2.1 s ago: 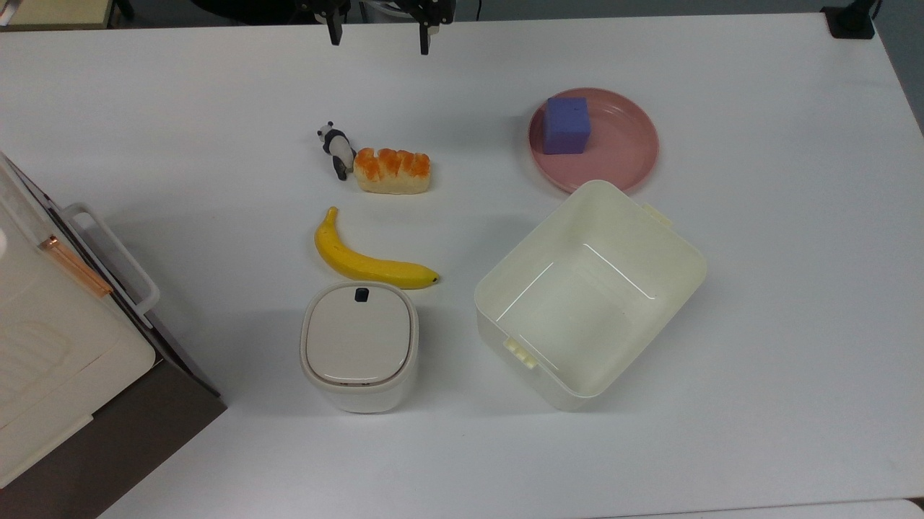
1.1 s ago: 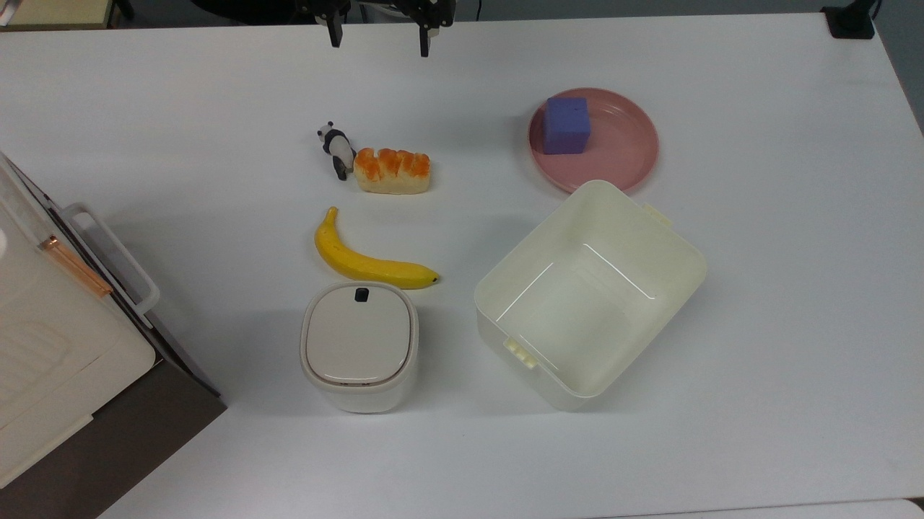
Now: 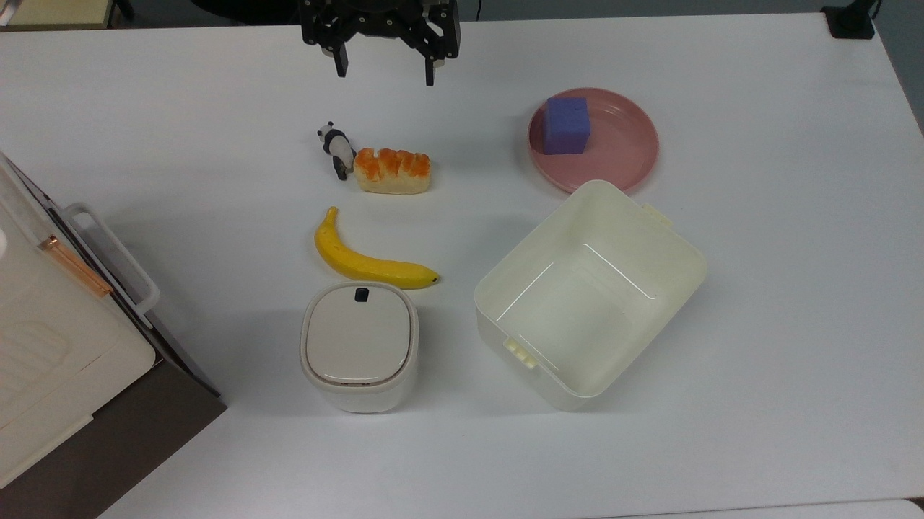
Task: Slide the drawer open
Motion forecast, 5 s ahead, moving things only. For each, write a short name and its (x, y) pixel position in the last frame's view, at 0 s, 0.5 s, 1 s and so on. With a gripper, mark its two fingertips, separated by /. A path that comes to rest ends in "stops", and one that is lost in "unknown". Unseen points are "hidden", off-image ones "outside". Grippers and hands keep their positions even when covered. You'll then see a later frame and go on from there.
gripper: (346, 71)/(426, 80) (344, 56)/(426, 65) (342, 58)/(423, 68) (246, 107)/(329, 120) (177, 132)/(261, 151) (119, 186)/(201, 207) (103, 207)/(185, 227) (78, 228)/(159, 250) (86, 242)/(166, 262) (97, 252)/(175, 269) (101, 252)/(178, 273)

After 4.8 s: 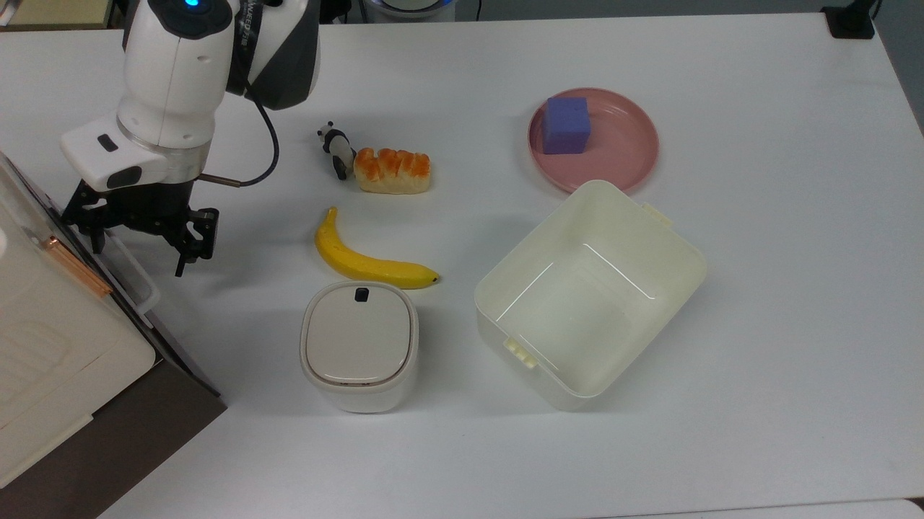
wooden drawer with white handle: (69, 288) (73, 287) (81, 284) (100, 281) (104, 280) (104, 280) (104, 280) (104, 279) (121, 272) (136, 267) (147, 262)
cream box with copper handle: (51, 332) (51, 332) (53, 330) (61, 324) (63, 323) stops
gripper: (98, 252)/(176, 271) (105, 251)/(180, 274) (114, 248)/(187, 275) (142, 245)/(213, 273) (146, 245)/(217, 273) (147, 246)/(218, 273) (147, 246)/(218, 273) (147, 245)/(219, 273) (169, 236)/(240, 262) (191, 236)/(262, 260) (204, 230)/(274, 253)

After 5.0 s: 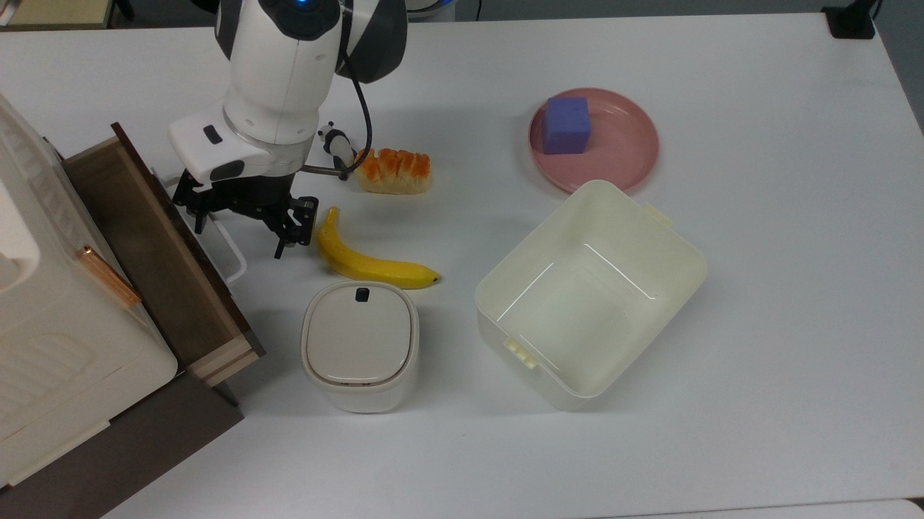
wooden drawer with white handle: (146, 262) (157, 258) (167, 254) stops
gripper: (203, 230)/(273, 254) (216, 225)/(286, 247) (229, 219)/(298, 241) (234, 217)/(303, 241) (236, 209)/(305, 235) (231, 199)/(299, 228) (238, 132)/(297, 161) (263, 61)/(327, 89) (300, 29)/(369, 57) (318, 35)/(392, 63) (297, 30)/(376, 47)

